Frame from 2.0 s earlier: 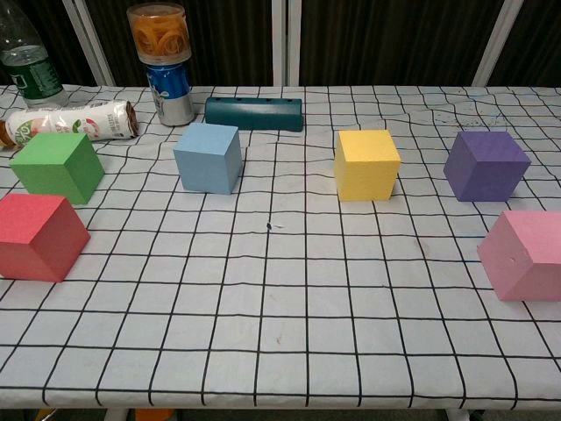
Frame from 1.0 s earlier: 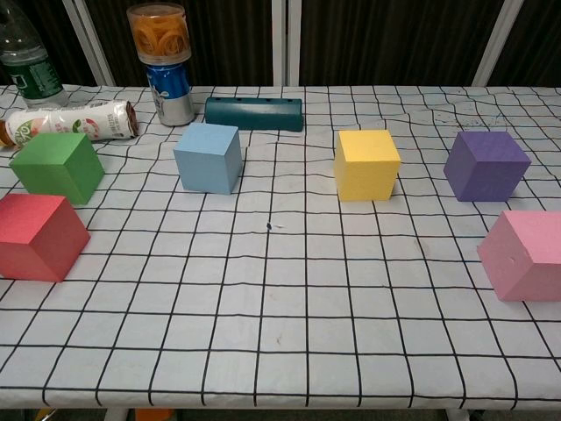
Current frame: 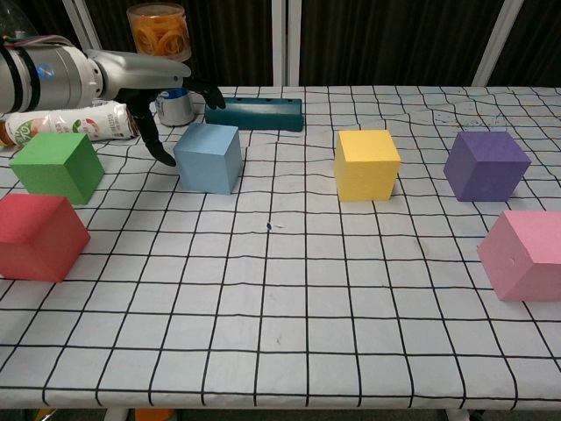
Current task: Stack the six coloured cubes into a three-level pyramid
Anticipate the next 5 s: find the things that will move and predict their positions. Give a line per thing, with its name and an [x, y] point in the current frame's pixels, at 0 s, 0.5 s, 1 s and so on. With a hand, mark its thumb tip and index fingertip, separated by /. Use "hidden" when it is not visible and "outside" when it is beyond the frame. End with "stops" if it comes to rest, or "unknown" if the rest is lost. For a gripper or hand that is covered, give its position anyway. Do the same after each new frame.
light blue cube: [209, 158] [210, 159] [227, 163] [230, 177] stops
yellow cube: [366, 165] [366, 165] [366, 165] [366, 165] [366, 165] [366, 165] [366, 165] [363, 166] [341, 164] [306, 169] [291, 175]
left robot hand: [174, 164]/[223, 107] [197, 173]/[225, 125] [216, 179]/[243, 128] [218, 197]/[250, 143] [158, 166]/[197, 87] [75, 128]/[114, 40] outside outside outside outside outside
right robot hand: outside outside outside outside outside [495, 148]/[459, 70] [402, 167]/[378, 111] [371, 176]/[361, 130] [347, 173]/[342, 127] [311, 177]/[310, 132] [294, 182]/[295, 138]

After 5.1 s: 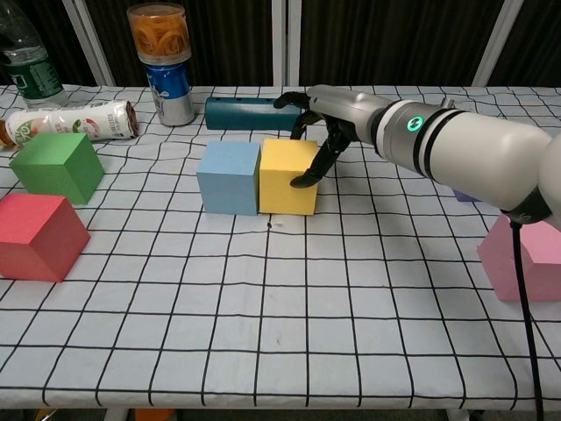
yellow cube: [288, 176] [284, 178] [282, 178] [280, 180] stops
green cube: [59, 168] [59, 168] [59, 168] [59, 168] [59, 168] [59, 168] [59, 168] [59, 168] [68, 168] [113, 163] [105, 167]
left robot hand: outside outside outside outside outside outside [17, 159]/[65, 83] [43, 173]/[87, 110] [37, 181]/[73, 130] [91, 169]/[120, 123] [82, 181]/[110, 128]
right robot hand: [292, 183]/[293, 139] [287, 185]/[289, 142] [285, 185]/[288, 142] [282, 187]/[285, 143] [280, 189]/[282, 144] [299, 178]/[295, 125] [357, 134]/[343, 73] [449, 92]/[429, 28] [459, 110]/[438, 47] [473, 103]/[452, 39] [478, 103]/[457, 39]

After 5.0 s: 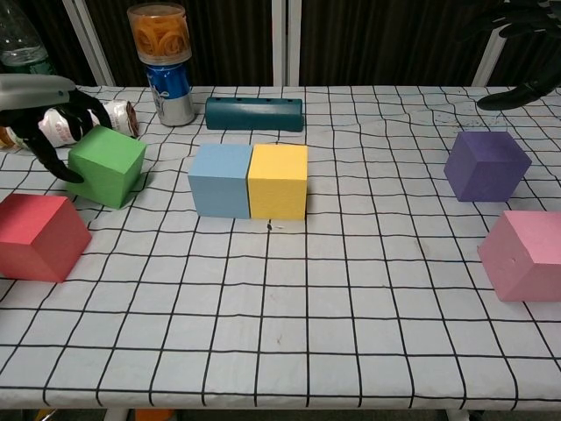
green cube: [105, 167] [96, 168] [104, 167] [132, 162] [150, 165] [160, 168] [165, 173] [169, 175] [172, 176] stops
left robot hand: [82, 181]/[110, 128] [67, 185]/[107, 124] [86, 177]/[117, 132] [117, 172]/[140, 124] [139, 176]/[158, 128] [152, 179]/[170, 132] [156, 184]/[176, 137] [163, 186]/[180, 139] [167, 187]/[185, 140] [169, 188]/[189, 140] [166, 192]/[194, 135]
right robot hand: [478, 103]/[457, 39] [478, 106]/[457, 41] [484, 105]/[462, 41] [489, 102]/[467, 38] [494, 103]/[472, 38] [498, 103]/[477, 39] [501, 105]/[480, 39] [504, 105]/[482, 40] stops

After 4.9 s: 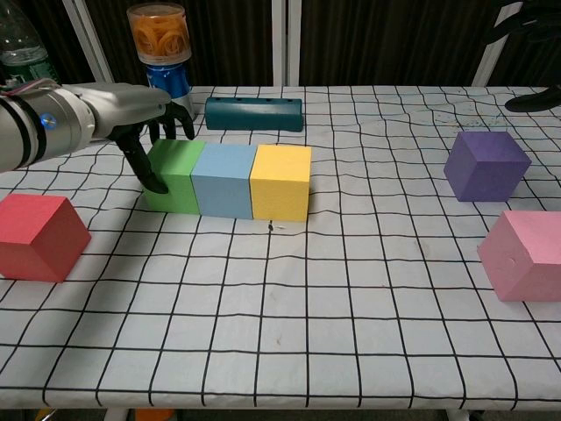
red cube: [34, 238] [34, 238] [34, 238] [34, 238] [34, 238] [36, 227] [45, 172] [126, 117] [179, 117] [191, 128] [193, 132]
left robot hand: [167, 191]/[193, 139] [162, 194]/[197, 123] [76, 140]/[116, 65] [8, 124]/[22, 55] [0, 218]/[31, 158] [3, 241]/[57, 178] [15, 199]/[51, 125] [100, 141]/[134, 72] [155, 135]/[187, 75] [169, 145]/[202, 86] [172, 149]/[205, 91]
right robot hand: [506, 105]/[484, 41] [506, 105]/[484, 41] [522, 94]/[501, 31] outside outside outside outside outside outside outside outside

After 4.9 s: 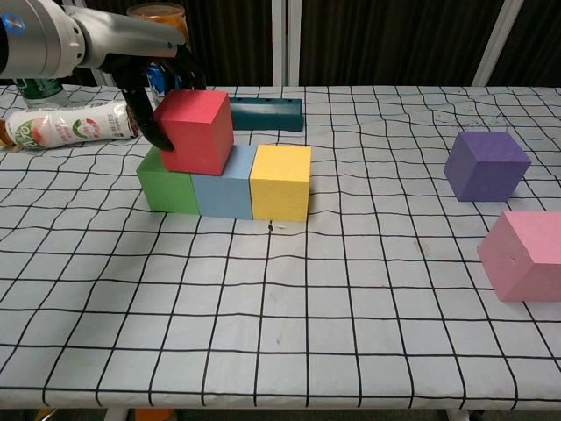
purple cube: [486, 166] [486, 166] [486, 166] [486, 166] [486, 166] [486, 166] [486, 166] [486, 166] [469, 138] [365, 110] [295, 115]
left robot hand: [173, 148]/[205, 90] [171, 153]/[202, 94] [171, 153]/[207, 91] [173, 154]/[217, 79] [147, 130]/[192, 43] [47, 114]/[80, 22] outside outside outside outside outside
right robot hand: outside outside outside outside outside outside [559, 157]/[534, 93] [504, 170]/[484, 117] [481, 139]/[468, 99] [371, 107]/[369, 68] [294, 113]/[298, 74]

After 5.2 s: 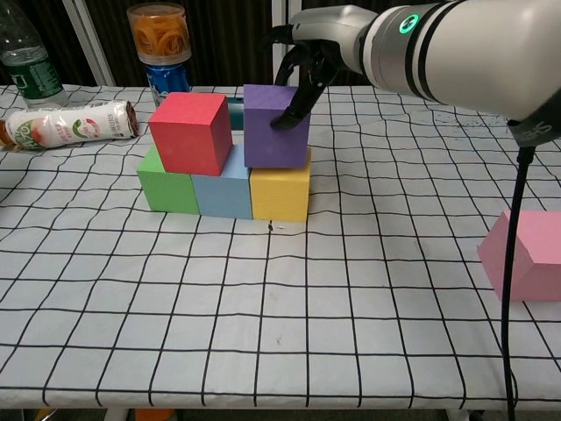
purple cube: [276, 126] [273, 136] [273, 137] [273, 134] [274, 124] [260, 128] [254, 130] [251, 132] [249, 135] stops
right robot hand: [272, 125]/[277, 87] [281, 136]/[268, 90] [293, 139]/[265, 87] [285, 150]/[264, 93] [280, 138]/[275, 81] [265, 141]/[268, 84] [257, 144]/[262, 88] [253, 146]/[258, 90] [251, 148]/[256, 93] stops

